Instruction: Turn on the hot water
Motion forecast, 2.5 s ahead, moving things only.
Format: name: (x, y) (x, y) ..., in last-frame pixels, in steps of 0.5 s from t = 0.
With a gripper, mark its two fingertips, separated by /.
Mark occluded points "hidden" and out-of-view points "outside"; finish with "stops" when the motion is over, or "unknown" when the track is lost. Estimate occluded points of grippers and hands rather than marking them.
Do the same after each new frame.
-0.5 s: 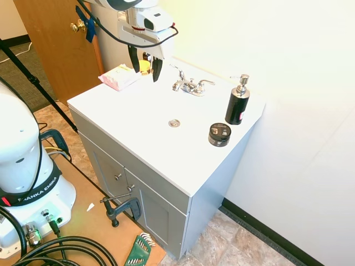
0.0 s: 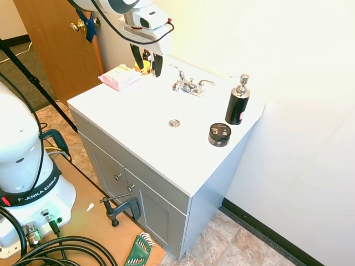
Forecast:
gripper: (158, 76)/(142, 68) (176, 64)/(162, 59) (184, 62)/(171, 58) (187, 65)/(175, 61) (184, 74)/(173, 69) (184, 84)/(173, 77)

